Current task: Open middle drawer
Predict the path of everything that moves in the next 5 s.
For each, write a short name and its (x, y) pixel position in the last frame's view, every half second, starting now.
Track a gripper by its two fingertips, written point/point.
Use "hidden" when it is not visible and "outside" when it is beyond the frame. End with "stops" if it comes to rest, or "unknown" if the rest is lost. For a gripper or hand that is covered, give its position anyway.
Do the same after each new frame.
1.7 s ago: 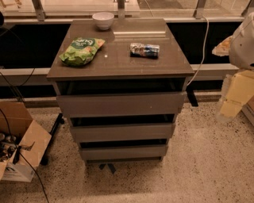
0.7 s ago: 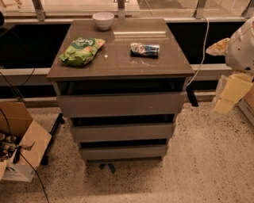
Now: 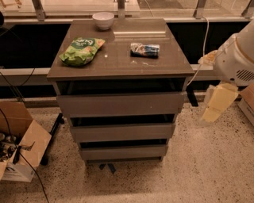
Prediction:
robot gripper: (198, 62)/(205, 123) (192, 73)/(196, 131) (186, 83)/(188, 138) (180, 92)/(179, 144) (175, 99)/(172, 147) (171, 105)/(165, 149) (168, 108)/(162, 150) (166, 111)/(159, 151) (163, 115)/(154, 153) (160, 119)/(148, 155) (157, 120)/(145, 153)

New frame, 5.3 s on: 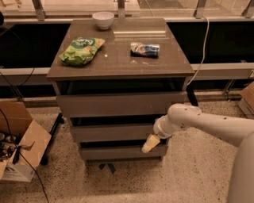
robot gripper: (156, 120)/(144, 151) (155, 119)/(144, 149) (153, 119)/(144, 146) (151, 121)/(141, 147) (149, 126)/(142, 142) (148, 129)/(144, 137) (148, 128)/(143, 139) (150, 124)/(141, 146) (150, 123)/(141, 150) (150, 123)/(142, 151) (148, 128)/(144, 146)

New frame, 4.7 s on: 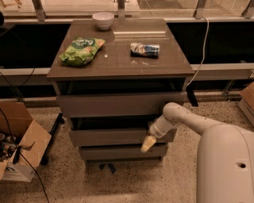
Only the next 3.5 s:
gray middle drawer: (123, 132) (123, 133) (123, 136) (123, 139) (123, 142) (123, 144) (123, 146) (123, 148)
robot gripper: (149, 123)/(142, 151) (147, 130)/(144, 143) (147, 136)/(145, 144) (147, 141)/(146, 150) (147, 147)/(146, 155) (147, 148)/(144, 160) (150, 147)/(142, 169) (153, 147)/(142, 175)

